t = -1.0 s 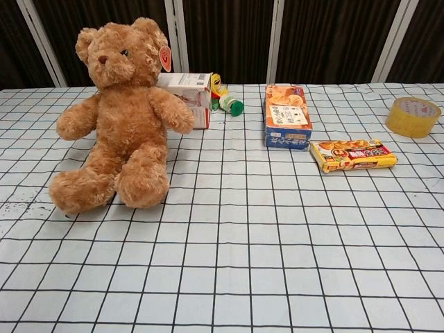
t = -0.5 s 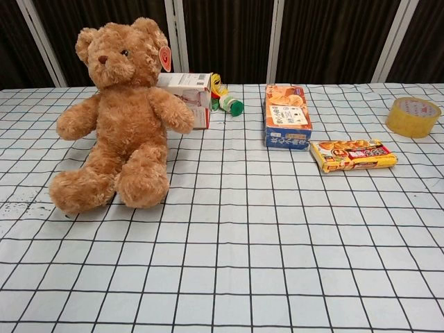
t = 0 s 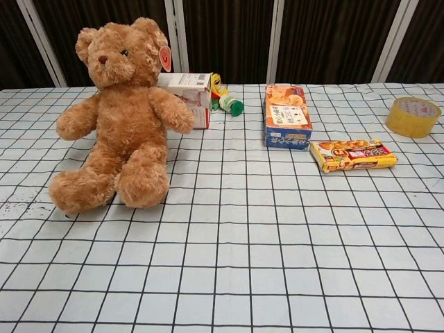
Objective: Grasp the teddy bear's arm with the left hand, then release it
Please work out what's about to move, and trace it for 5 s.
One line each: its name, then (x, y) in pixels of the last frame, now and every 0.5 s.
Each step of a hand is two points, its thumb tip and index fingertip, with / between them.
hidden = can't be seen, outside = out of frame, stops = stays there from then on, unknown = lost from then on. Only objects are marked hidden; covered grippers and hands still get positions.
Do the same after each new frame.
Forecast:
black robot hand with orange thumb: outside outside outside (71, 107)/(74, 104) (86, 109)/(89, 105) (84, 105)/(87, 101) (85, 114)/(89, 110) (92, 102)/(94, 98) (95, 99)/(96, 95) (89, 110)/(91, 106) (89, 110)/(90, 105)

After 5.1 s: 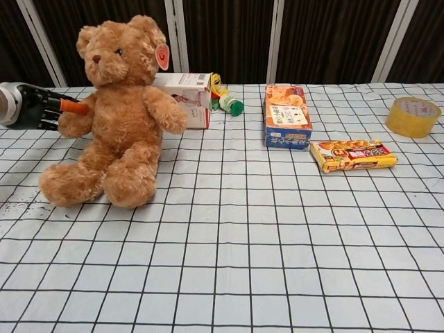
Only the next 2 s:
black robot hand with orange thumb: (89, 110)/(90, 105) (78, 111)/(73, 101) (69, 111)/(58, 94) outside outside

